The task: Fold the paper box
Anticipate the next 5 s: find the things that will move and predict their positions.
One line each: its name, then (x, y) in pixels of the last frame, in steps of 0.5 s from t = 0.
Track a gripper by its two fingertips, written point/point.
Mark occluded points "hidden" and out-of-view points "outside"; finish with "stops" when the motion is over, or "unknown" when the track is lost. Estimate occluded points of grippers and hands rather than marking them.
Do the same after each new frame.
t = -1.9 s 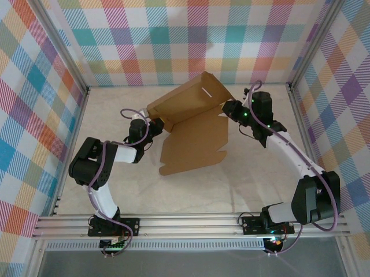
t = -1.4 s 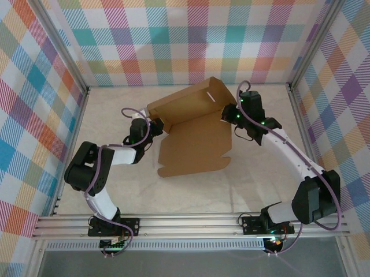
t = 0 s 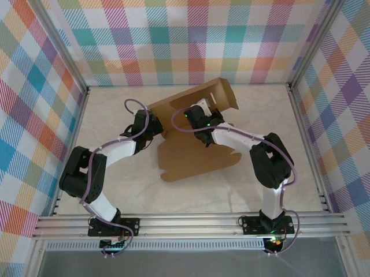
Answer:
robot's right gripper: (219, 113)/(220, 113) (215, 115)/(215, 115) (218, 114)/(218, 113) (210, 114)/(217, 109) (205, 102)/(220, 100) (213, 85)/(223, 93) (219, 80)/(222, 85) (216, 81)/(216, 81) (213, 80)/(212, 83) (225, 92)/(231, 103) (213, 72)/(228, 76)

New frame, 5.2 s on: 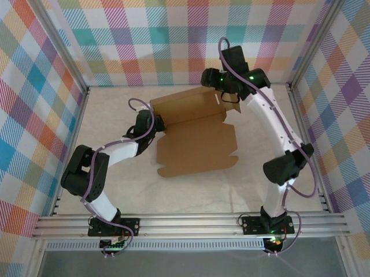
brown cardboard box: (196, 131) (194, 133) (194, 132) (195, 131) (196, 127) (197, 124) (197, 124) (198, 126) (197, 124) (198, 122) (196, 126)
robot's right gripper: (209, 78)/(224, 81) (207, 93)/(219, 97) (206, 92)/(210, 94) (206, 91)/(210, 93) (206, 91)/(218, 98) (226, 96)/(238, 99) (217, 107)/(228, 108) (213, 117)/(222, 115) (222, 98)/(235, 97) (249, 85)/(257, 89) (225, 89)/(231, 92)

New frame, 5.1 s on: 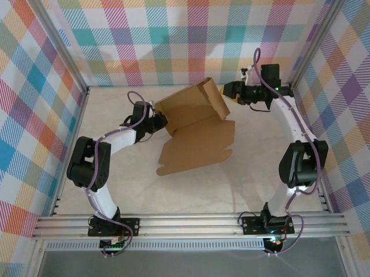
brown cardboard box: (195, 127) (195, 127) (195, 131) (193, 134) (191, 133) stops
robot's left gripper: (167, 119)/(167, 119) (168, 121)/(168, 121) (166, 129)/(166, 129) (165, 130)/(165, 130) (166, 129)/(166, 129) (164, 129)/(164, 129) (163, 130)/(164, 130) (163, 133)/(163, 133) (162, 133)/(162, 133) (158, 129)/(158, 129) (156, 128)/(156, 128)
robot's right gripper: (223, 92)/(228, 95) (214, 100)/(221, 100) (211, 106)/(220, 105) (220, 108)/(231, 107) (215, 109)/(223, 108) (208, 107)/(216, 102) (209, 108)/(216, 103) (211, 107)/(214, 104) (209, 106)/(213, 102) (209, 100)/(211, 98) (209, 98)/(209, 98)

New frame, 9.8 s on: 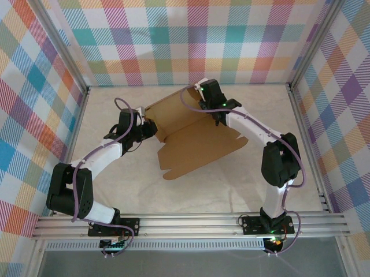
brown cardboard box: (196, 131) (195, 132) (194, 132) (195, 131) (192, 135) (181, 145) (175, 145) (173, 144) (173, 144) (175, 142) (184, 131)
robot's left gripper: (157, 126)/(158, 126) (158, 126)/(158, 126) (159, 125)/(160, 125) (160, 123)/(160, 123) (158, 125)/(158, 125) (152, 141)/(153, 141) (147, 144)/(149, 144) (141, 137)/(157, 138) (116, 116)/(139, 114) (108, 119)/(131, 115) (113, 118)/(136, 114)
robot's right gripper: (210, 99)/(216, 94) (203, 105)/(218, 95) (208, 103)/(228, 94) (214, 97)/(233, 93) (232, 93)/(248, 96) (224, 102)/(240, 104) (220, 103)/(234, 105) (210, 106)/(224, 104) (187, 123)/(198, 112) (183, 128)/(194, 118) (216, 122)/(233, 120)

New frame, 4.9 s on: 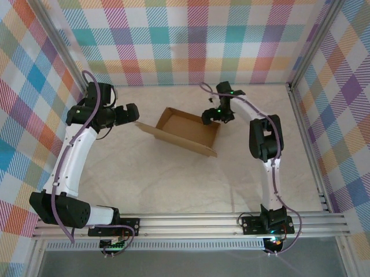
brown cardboard box: (183, 132) (190, 129) (192, 128) (196, 124) (194, 121) (193, 121) (191, 121) (194, 132) (200, 127) (206, 123) (209, 125)
robot's left gripper: (112, 117)/(135, 114) (118, 120)/(139, 115) (139, 152)/(158, 145) (159, 130)/(177, 125) (152, 121)/(170, 116) (136, 148)/(155, 143) (149, 163)/(166, 158) (155, 162)/(172, 157) (160, 159)/(177, 154) (164, 140)/(182, 136) (164, 135)/(182, 132)
robot's right gripper: (209, 122)/(225, 118) (224, 118)/(240, 122) (227, 118)/(235, 120) (225, 136)/(233, 138) (226, 141)/(236, 143) (220, 103)/(232, 103) (216, 111)/(224, 111) (221, 127)/(227, 127) (225, 129)/(232, 129) (228, 128)/(240, 127) (230, 133)/(246, 132)

